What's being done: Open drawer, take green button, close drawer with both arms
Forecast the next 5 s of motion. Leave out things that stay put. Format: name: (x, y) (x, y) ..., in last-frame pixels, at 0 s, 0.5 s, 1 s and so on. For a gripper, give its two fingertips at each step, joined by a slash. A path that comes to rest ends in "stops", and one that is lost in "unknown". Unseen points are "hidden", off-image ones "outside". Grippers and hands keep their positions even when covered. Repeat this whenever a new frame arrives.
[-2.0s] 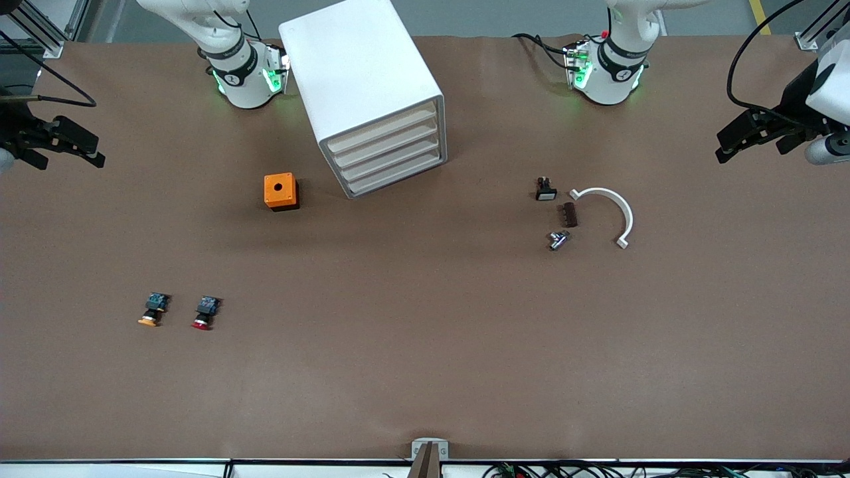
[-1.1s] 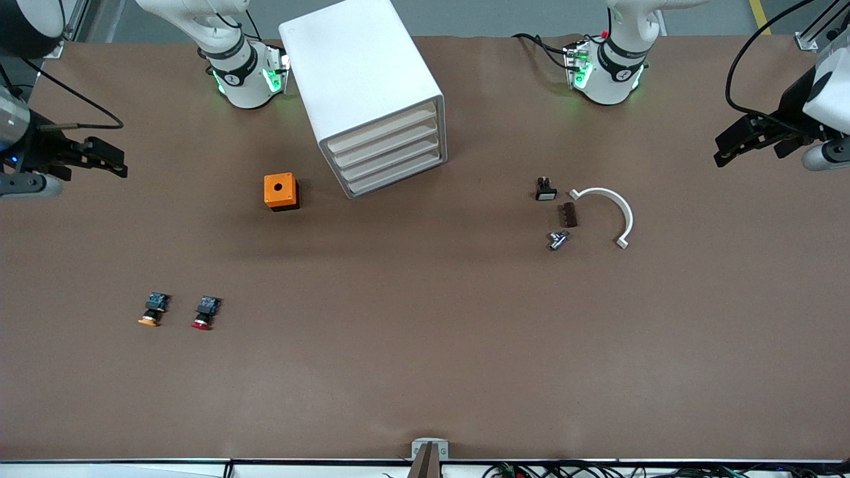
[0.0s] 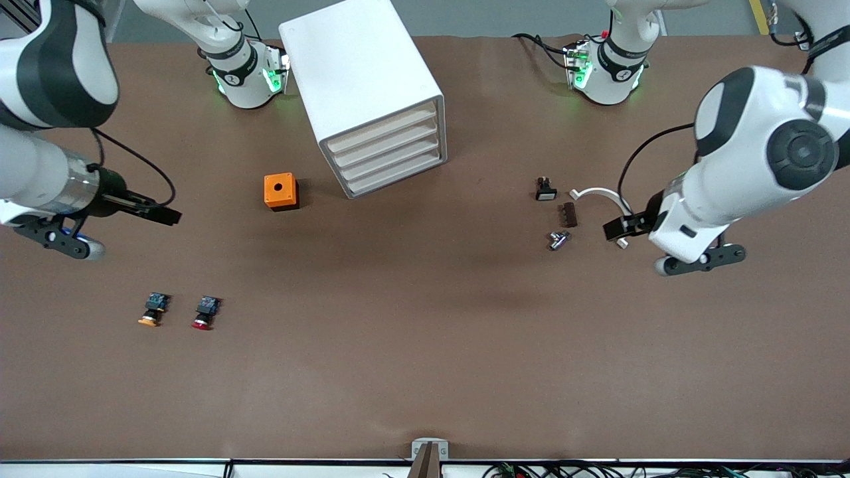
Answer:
white drawer: (376, 129) (376, 129) (376, 129) (376, 129) (376, 129) (376, 129) (376, 129) (376, 129) (377, 131) (388, 154) (395, 168)
robot's left gripper: (611, 236)/(655, 227) (532, 260)/(566, 239) (469, 259)/(487, 227) (438, 236)/(441, 200) (421, 214)/(416, 183) (407, 196)/(401, 174) (402, 180)/(396, 163) (394, 166)/(390, 153) (395, 166)/(394, 162) (418, 207)/(417, 203) (428, 228)/(422, 210)
robot's right gripper: (135, 201)/(176, 217) (163, 197)/(199, 222) (163, 197)/(198, 222) (163, 198)/(198, 222) (163, 198)/(198, 223) (163, 198)/(198, 223) (163, 198)/(198, 223) (163, 198)/(198, 223) (163, 198)/(198, 223) (191, 203)/(225, 229) (299, 191)/(329, 219)

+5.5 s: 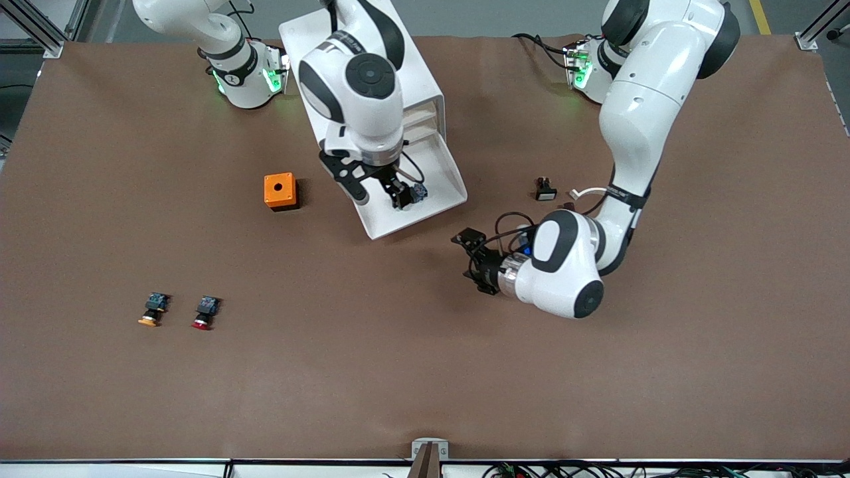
white drawer: (401, 182) (401, 182) (401, 182) (401, 182) (401, 182) (401, 182) (401, 182) (399, 177) (387, 153) (381, 139) (376, 129)
green push button: (410, 195) (410, 198) (410, 198) (410, 198) (410, 198) (392, 206) (303, 253) (256, 297) (257, 310) stops
robot's left gripper: (465, 272)/(454, 240) (503, 302)/(497, 264) (494, 298)/(506, 260) (484, 286)/(510, 258) (466, 279)/(496, 256) (453, 272)/(482, 252) (435, 267)/(465, 250) (413, 245)/(443, 229) (392, 205)/(419, 187) (379, 183)/(406, 164) (402, 223)/(429, 202)
robot's right gripper: (371, 176)/(396, 204) (394, 173)/(415, 201) (402, 179)/(422, 207) (404, 181)/(424, 209) (408, 190)/(419, 204) (405, 191)/(414, 203) (304, 232)/(319, 242) (246, 290)/(262, 296) (254, 302)/(269, 306) (249, 305)/(263, 308) (240, 307)/(262, 312)

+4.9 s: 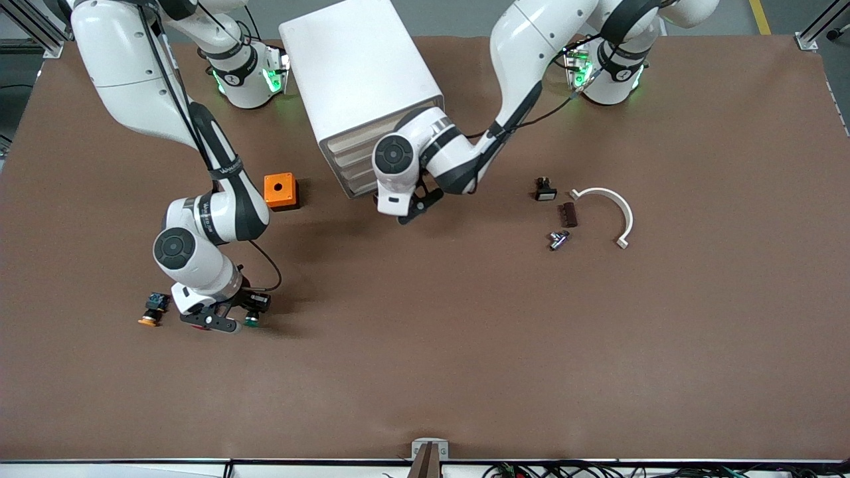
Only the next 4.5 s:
robot's left gripper: (389, 202)/(415, 182) (462, 275)/(492, 252) (569, 297)/(605, 275) (663, 254)/(710, 235) (737, 194)/(797, 186) (741, 155)/(802, 149) (718, 146)/(777, 143) (724, 158)/(783, 156) stops
robot's right gripper: (246, 306)/(262, 309) (229, 309)/(263, 316) (190, 287)/(230, 291) (100, 238)/(148, 239) (52, 219)/(103, 221) (61, 222)/(113, 222) (49, 222)/(103, 222) (40, 197)/(95, 197) (44, 171)/(98, 171) (42, 165)/(97, 165)

